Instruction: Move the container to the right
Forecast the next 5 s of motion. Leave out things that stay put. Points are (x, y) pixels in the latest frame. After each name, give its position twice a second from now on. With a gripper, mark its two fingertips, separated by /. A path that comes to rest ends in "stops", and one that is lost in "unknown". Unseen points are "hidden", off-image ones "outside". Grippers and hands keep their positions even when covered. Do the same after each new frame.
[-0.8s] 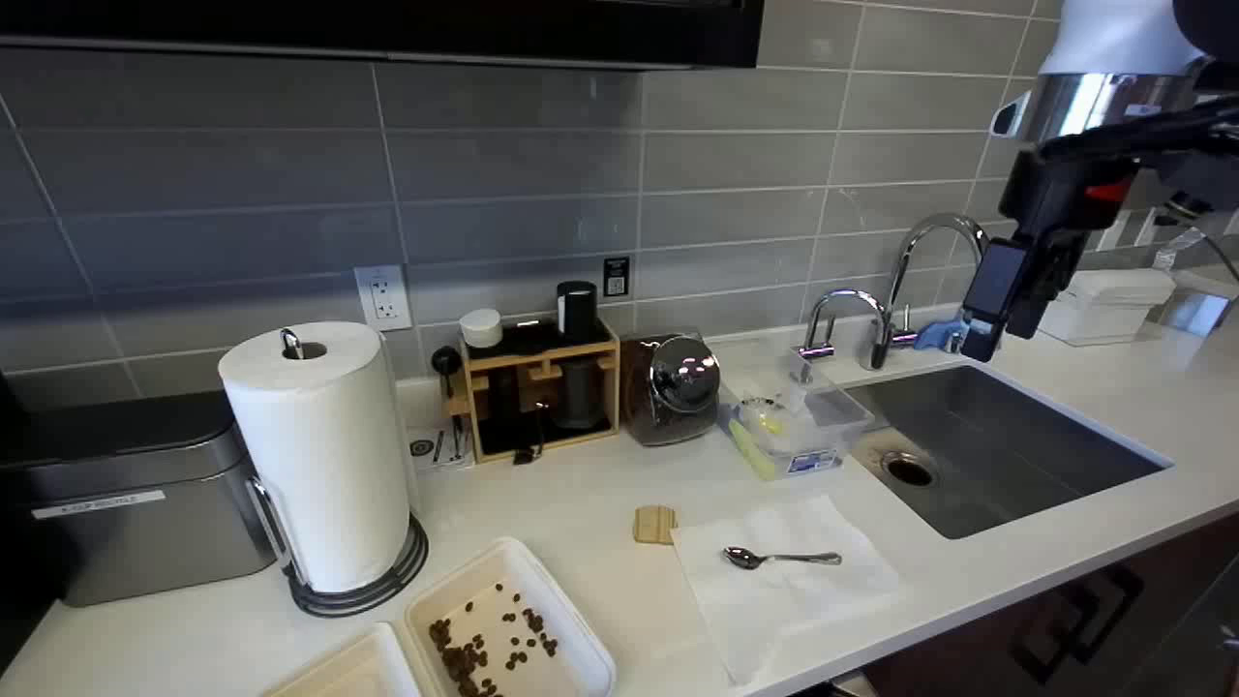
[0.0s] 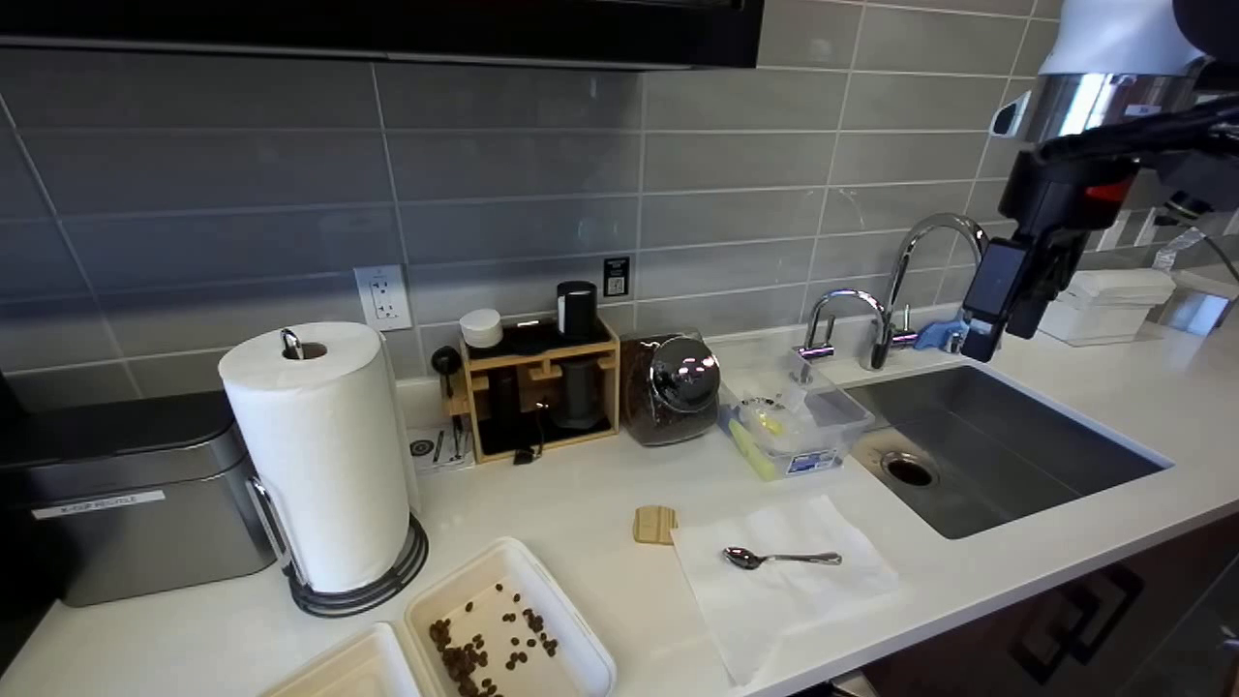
gripper: (1017, 336)/(978, 358) (998, 334)/(957, 356) (890, 404)/(846, 432) (783, 489)/(737, 530) (687, 544)/(633, 592) (638, 537)/(581, 579) (638, 534)/(581, 576) (635, 548)/(578, 585) (603, 567)/(543, 600) (571, 581)/(529, 603) (547, 584)/(538, 588)

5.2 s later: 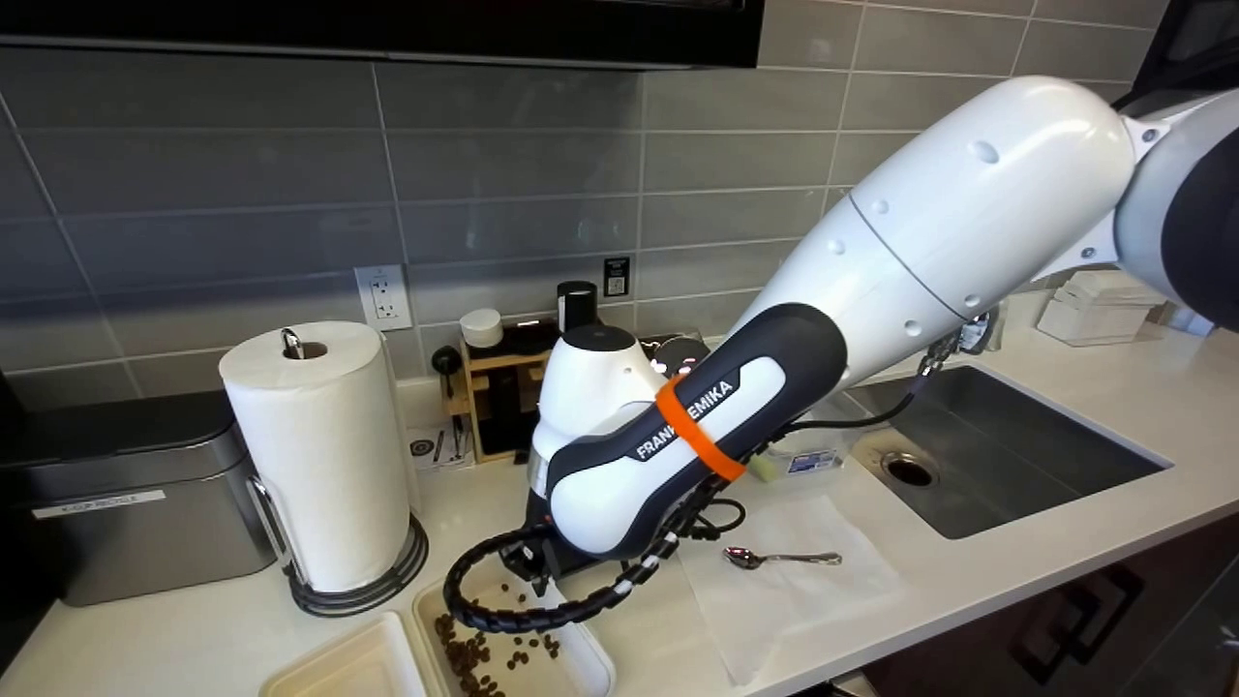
open clamshell container with coffee beans: (434, 674) (479, 640) (524, 606) (557, 574) (562, 551) (556, 536) (565, 524) stops
gripper: (544, 587)/(541, 589) (560, 548)/(557, 548) (614, 527)/(611, 527) (652, 507)/(650, 507) (661, 507)/(659, 507) (666, 506)/(663, 506) (682, 498)/(679, 497) (678, 492)/(642, 487) (700, 455)/(638, 452) (786, 408)/(725, 416) (935, 343)/(874, 369)

